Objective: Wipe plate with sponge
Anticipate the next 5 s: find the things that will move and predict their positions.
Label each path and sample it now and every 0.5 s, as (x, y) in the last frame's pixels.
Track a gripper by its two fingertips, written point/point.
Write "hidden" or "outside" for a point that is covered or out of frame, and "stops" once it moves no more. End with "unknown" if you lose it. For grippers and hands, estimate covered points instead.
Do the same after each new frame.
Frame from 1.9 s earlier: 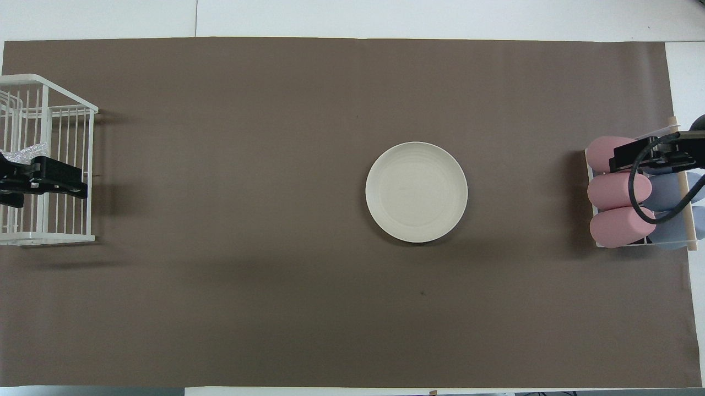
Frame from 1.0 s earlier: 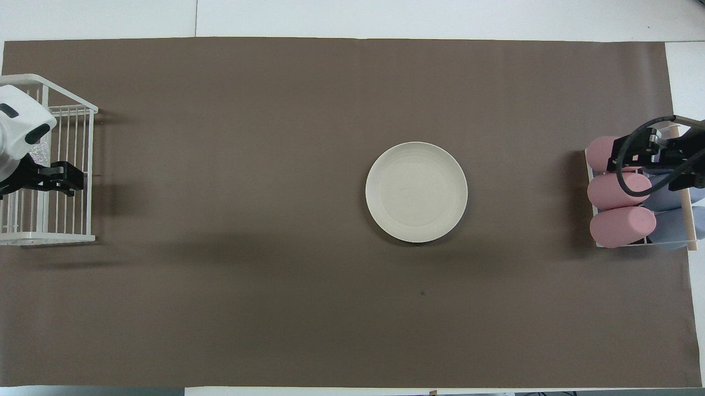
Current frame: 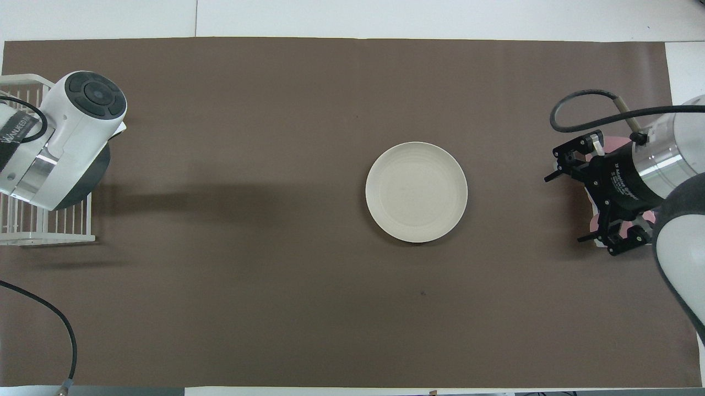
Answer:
silver mesh sponge: hidden hidden hidden (86, 192) (133, 200) (199, 210) (263, 221) (300, 244) (299, 252) (292, 256) (292, 260)
robot's left gripper: (67, 173)/(8, 162) (43, 171)/(28, 169) (32, 169)/(29, 168) (53, 172)/(49, 172) (114, 166)/(112, 167) (202, 187)/(201, 189) (251, 213)/(251, 214) (287, 238)/(287, 239) (285, 253)/(285, 254) (279, 257)/(279, 258) (279, 261)/(279, 261)
robot's right gripper: (583, 234)/(551, 180) (559, 239)/(532, 183) (509, 249)/(487, 191) (471, 247)/(457, 186) (411, 255)/(408, 193) (413, 263)/(410, 203) (389, 278)/(382, 218) (335, 291)/(331, 233) (326, 286)/(323, 230) (309, 276)/(308, 241) (305, 264)/(305, 257)

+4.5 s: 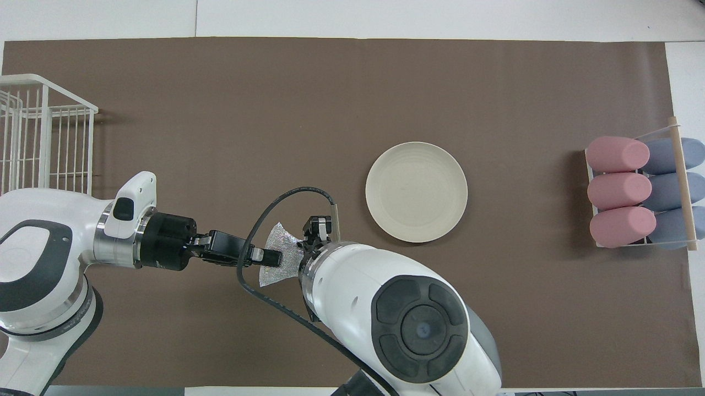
silver mesh sponge: (292, 256) (292, 260) (294, 261) (336, 243) (391, 220) (419, 206) (432, 199) (390, 221) (412, 209) (419, 205) (399, 215)
robot's left gripper: (279, 258)/(279, 258) (279, 261)/(279, 261) (276, 268)/(274, 272) (237, 259)/(227, 267) (201, 254)/(175, 259) (174, 248)/(138, 249) (168, 245)/(129, 247) stops
robot's right gripper: (308, 274)/(307, 244) (305, 264)/(305, 257) (306, 263)/(306, 258) (389, 222)/(388, 218) (401, 219)/(399, 215) (424, 201)/(422, 198) (441, 194)/(439, 191) (399, 214)/(397, 211) (420, 202)/(418, 199) (430, 198)/(428, 195) (394, 216)/(392, 213)

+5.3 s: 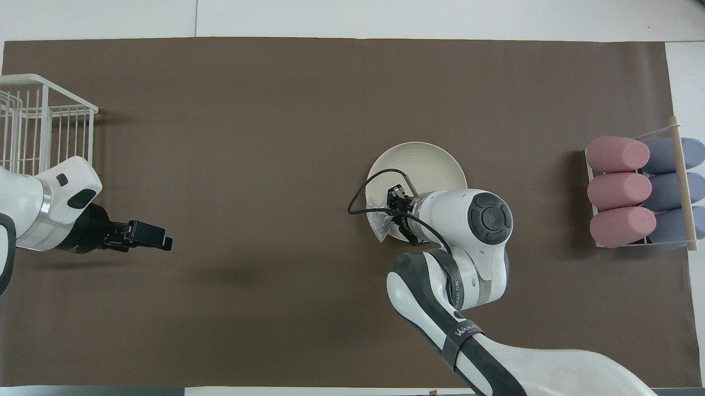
silver mesh sponge: (386, 222) (355, 205) (343, 207) (324, 234) (313, 252) (314, 251) (315, 251) (310, 249) (300, 247) (280, 251) (213, 248)
robot's left gripper: (169, 244)/(129, 246) (184, 233)/(149, 242) (237, 203)/(221, 225) (253, 186)/(249, 216) (267, 200)/(262, 231) (291, 215)/(282, 240) (309, 230)/(303, 240) (304, 236)/(304, 237) (283, 232)/(283, 233) (254, 240)/(252, 241) (200, 227)/(198, 228)
robot's right gripper: (391, 214)/(389, 210) (353, 211)/(352, 207) (362, 200)/(361, 196) (341, 240)/(340, 234) (331, 252)/(330, 247) (332, 252)/(331, 247) (332, 251)/(331, 246) (333, 254)/(331, 244) (420, 254)/(383, 215) (508, 205)/(454, 185) (579, 184)/(523, 173)

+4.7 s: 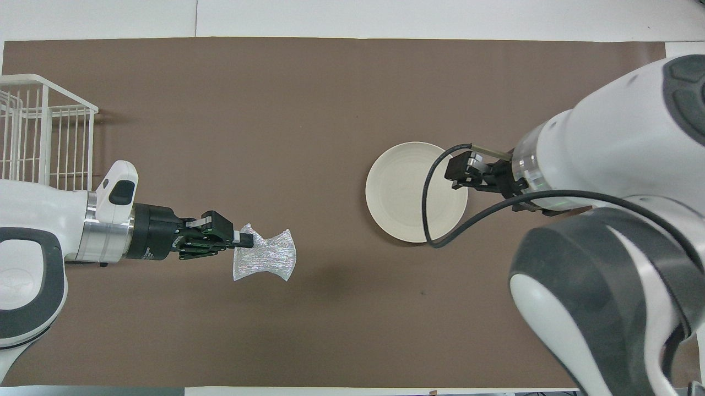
silver mesh sponge: (264, 254) (163, 241) hidden hidden hidden hidden hidden hidden hidden (30, 161) (30, 161)
robot's left gripper: (235, 235)/(233, 236) (151, 222)/(149, 223) (31, 198)/(27, 199) outside (13, 159)/(10, 159) (25, 158)/(21, 158) (30, 156)/(21, 156) (56, 154)/outside (78, 152)/(19, 161) (97, 140)/(42, 162) (101, 174)/(40, 196)
robot's right gripper: (560, 185)/(504, 170) (580, 184)/(523, 174) (604, 175)/(548, 173) (634, 173)/(577, 168) (670, 169)/(612, 165) (669, 168)/(610, 165) (669, 168)/(611, 165) (668, 168)/(610, 165) (666, 169)/(608, 167) stops

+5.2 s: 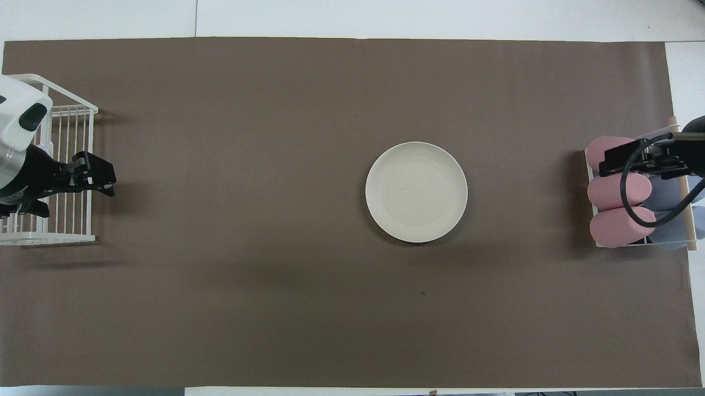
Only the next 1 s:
robot's left gripper: (106, 188)/(45, 209) (109, 217)/(47, 228) (91, 205)/(27, 209)

